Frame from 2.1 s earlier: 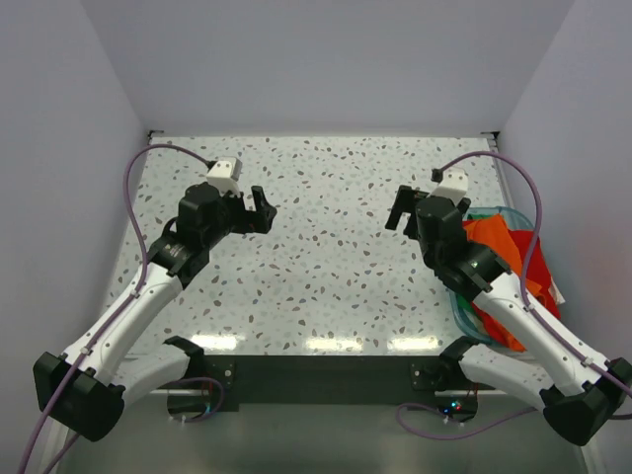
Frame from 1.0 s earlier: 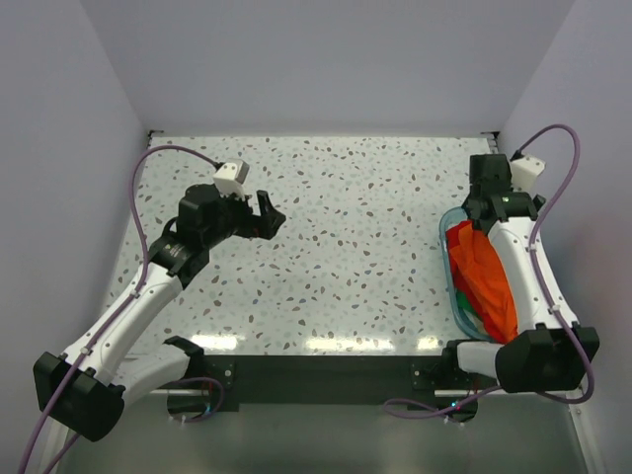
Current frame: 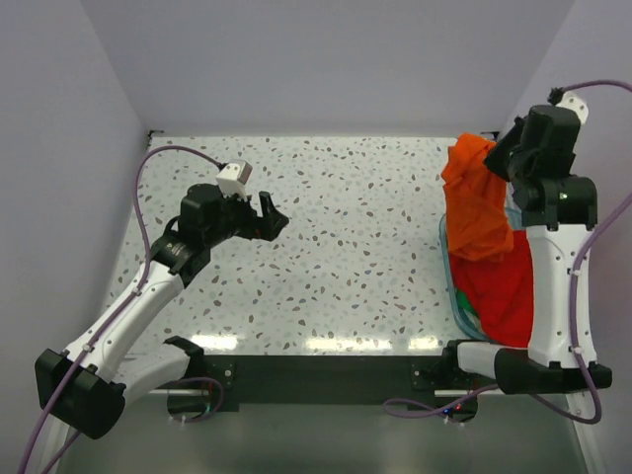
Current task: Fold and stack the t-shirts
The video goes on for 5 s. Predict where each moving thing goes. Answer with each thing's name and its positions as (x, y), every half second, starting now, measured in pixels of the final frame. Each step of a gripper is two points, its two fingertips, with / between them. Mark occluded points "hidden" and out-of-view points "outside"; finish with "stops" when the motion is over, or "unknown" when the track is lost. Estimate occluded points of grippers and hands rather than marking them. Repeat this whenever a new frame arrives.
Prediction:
orange t-shirt: (478, 200) (384, 158) (353, 217) (343, 237) (344, 237) (340, 237) (328, 226) (310, 185) (278, 143) (275, 164) (278, 179)
robot's left gripper: (258, 212)/(287, 219) (250, 210)/(281, 215) (259, 237)/(284, 236) (307, 261)/(328, 262) (330, 251)/(334, 250) (312, 240)/(312, 240) (257, 211)/(257, 211) (211, 143)/(211, 143) outside (275, 168)/(282, 167) (277, 205)/(298, 197)
robot's right gripper: (493, 152)/(493, 152) (388, 118)/(392, 119) (368, 230)/(390, 235) (363, 260)/(385, 261) (362, 264)/(383, 265) (373, 264)/(373, 264) (397, 215)/(397, 215) (409, 135)/(409, 135) (341, 43)/(341, 43) (374, 110)/(383, 116) (363, 202)/(388, 214)

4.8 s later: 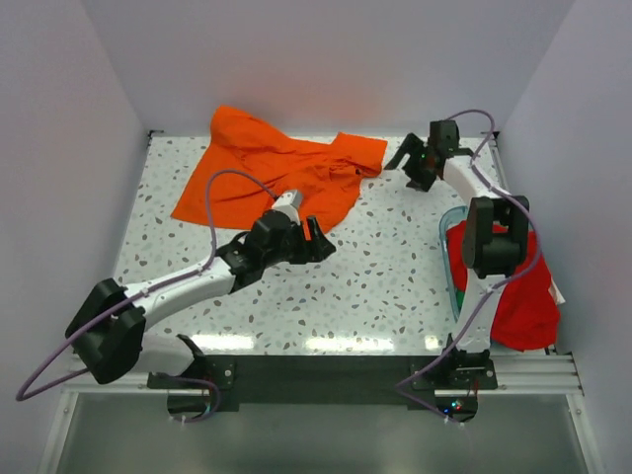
orange t-shirt: (274, 176) (284, 184) (282, 183) (282, 182) (290, 192) (297, 203) (298, 203) (300, 205) stops
robot's left gripper: (313, 247)/(333, 246) (215, 198)/(234, 182) (189, 210)/(205, 193) (194, 214)/(207, 199) (198, 242)/(210, 228) (189, 249)/(202, 235) (187, 262)/(198, 249) (193, 256)/(193, 256) (190, 266)/(190, 266) stops
robot's right gripper: (385, 168)/(405, 183) (316, 224)/(342, 228) (272, 239)/(298, 233) (294, 246)/(295, 245) (351, 268)/(352, 268) (381, 271)/(382, 271) (379, 276)/(384, 275) (379, 265)/(397, 266) (384, 263)/(400, 268) (391, 247)/(405, 255) (393, 239)/(397, 242)

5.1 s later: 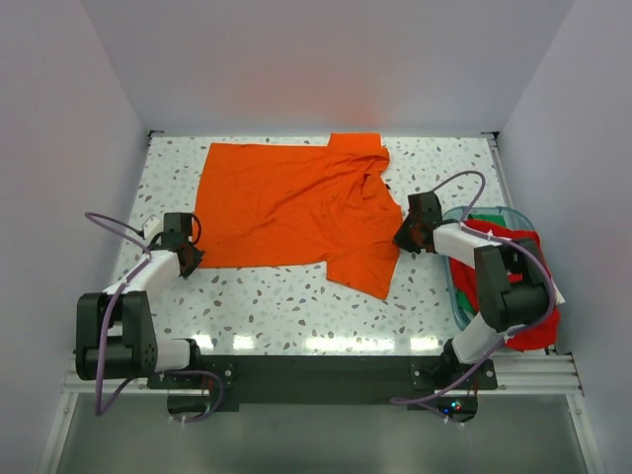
orange t-shirt: (301, 209) (311, 213) (317, 219) (315, 195) (299, 149) (301, 101) (307, 154) (312, 189) (315, 194) stops
robot's left gripper: (192, 264)/(192, 264) (188, 256)/(188, 256) (173, 236)/(173, 236) (117, 156)/(117, 156) (166, 83)/(166, 83) (155, 36)/(155, 36) (187, 161)/(187, 161) (196, 224)/(196, 224) (196, 225)/(196, 225) (201, 217)/(201, 217) (203, 226)/(203, 226)
robot's right gripper: (395, 242)/(396, 243) (408, 248)/(408, 248) (426, 249)/(426, 249) (470, 169)/(470, 169) (406, 94)/(406, 94) (418, 51)/(418, 51) (409, 167)/(409, 167) (408, 241)/(408, 242) (409, 201)/(410, 201) (388, 220)/(395, 223) (359, 261)/(371, 259)

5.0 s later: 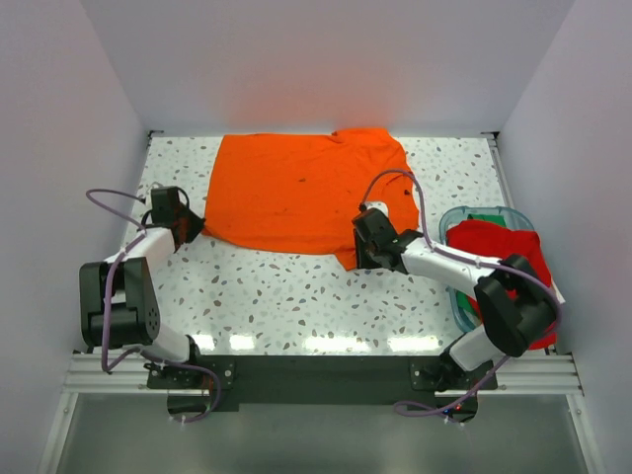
robot's left gripper: (203, 225)/(203, 225) (204, 235)/(204, 235) (202, 242)/(202, 242) (202, 242)/(202, 242) (201, 244)/(201, 244) stops
robot's right gripper: (360, 261)/(372, 259) (353, 265)/(360, 263) (356, 276)/(356, 276) (344, 283)/(344, 283) (356, 271)/(372, 273) (395, 267)/(416, 274) (401, 265)/(403, 265) (386, 219)/(387, 220) (369, 219)/(391, 224) (383, 237)/(402, 242) (384, 239)/(386, 239)

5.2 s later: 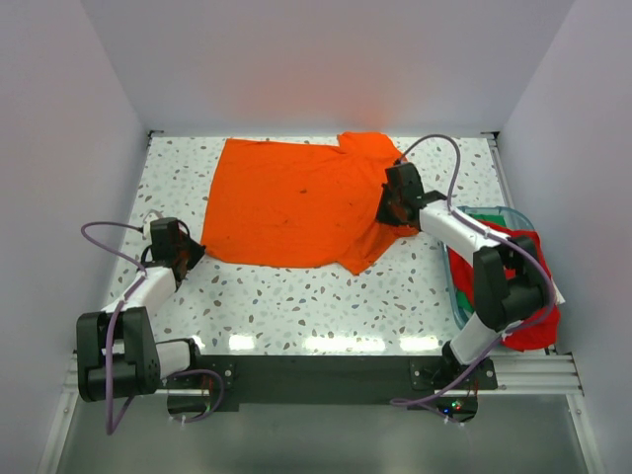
orange t-shirt: (311, 202) (311, 201) (311, 201) (311, 201) (314, 206) (321, 218) (326, 225) (328, 230) (329, 236) stops
robot's left gripper: (202, 248)/(202, 248) (202, 249)/(202, 249) (202, 249)/(202, 249) (202, 249)/(202, 249) (202, 249)/(202, 249) (199, 255)/(199, 255) (198, 262)/(198, 262) (197, 266)/(197, 266) (196, 266)/(196, 266) (196, 266)/(196, 266) (200, 270)/(200, 270)
robot's right gripper: (378, 219)/(379, 219) (365, 218)/(381, 222) (382, 229)/(393, 231) (387, 233)/(398, 235) (394, 240)/(394, 240) (407, 273)/(409, 273) (404, 288)/(404, 288) (405, 313)/(405, 313) (405, 315)/(417, 320) (391, 241)/(405, 246) (370, 193)/(382, 196)

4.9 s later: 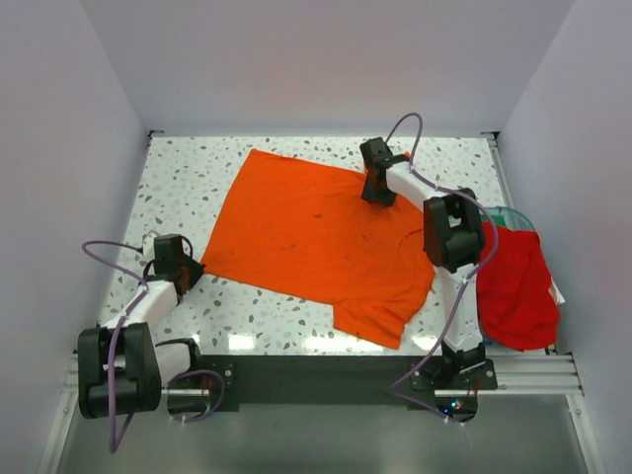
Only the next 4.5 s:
orange t-shirt: (329, 238) (326, 231) (321, 220) (320, 215) (320, 215) (320, 215) (320, 215) (320, 215) (320, 216) (321, 222)
robot's right gripper: (372, 201)/(385, 205) (357, 173)/(372, 175) (330, 160)/(354, 161) (323, 162)/(350, 161) (365, 182)/(396, 189) (399, 273)/(425, 283) (403, 295)/(419, 303) (403, 291)/(409, 294) (408, 291)/(408, 291) (409, 297)/(409, 297)

